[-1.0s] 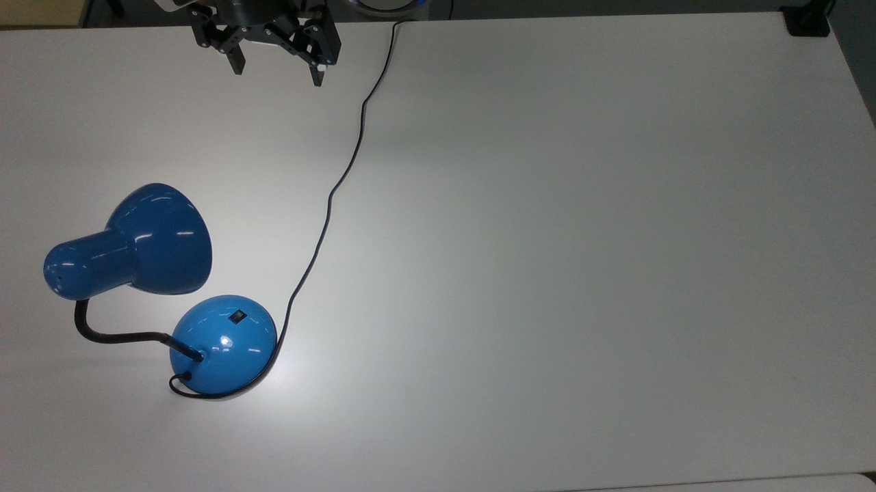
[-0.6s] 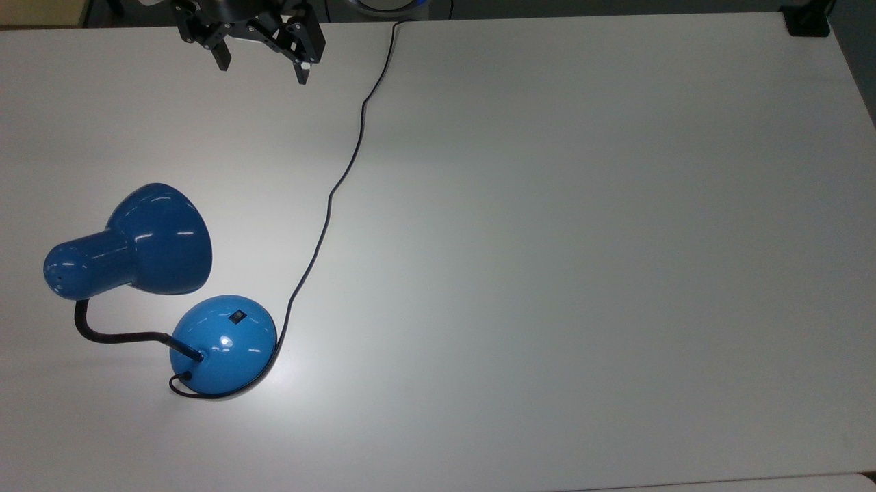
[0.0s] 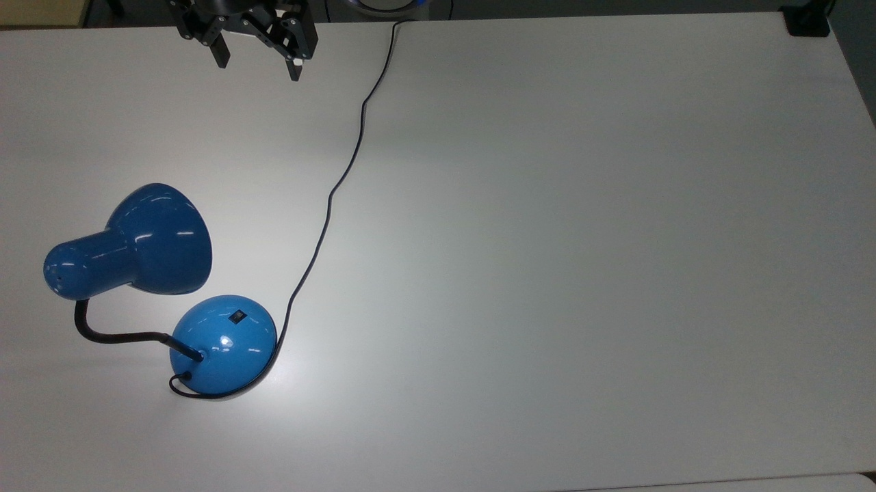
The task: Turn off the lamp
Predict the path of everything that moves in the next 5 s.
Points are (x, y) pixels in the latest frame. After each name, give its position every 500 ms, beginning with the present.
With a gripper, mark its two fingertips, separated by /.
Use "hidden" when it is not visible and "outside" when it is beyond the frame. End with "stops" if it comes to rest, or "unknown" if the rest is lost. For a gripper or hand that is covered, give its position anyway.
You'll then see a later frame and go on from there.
black robot gripper: (223, 67)/(294, 79) (242, 75)/(264, 80) (256, 89)/(265, 90) (251, 169)/(258, 170) (241, 243)/(248, 244) (235, 285)/(242, 287) (234, 311)/(240, 312) (233, 319)/(240, 320) (234, 320)/(241, 321) (236, 318)/(243, 319) (249, 268)/(256, 269)

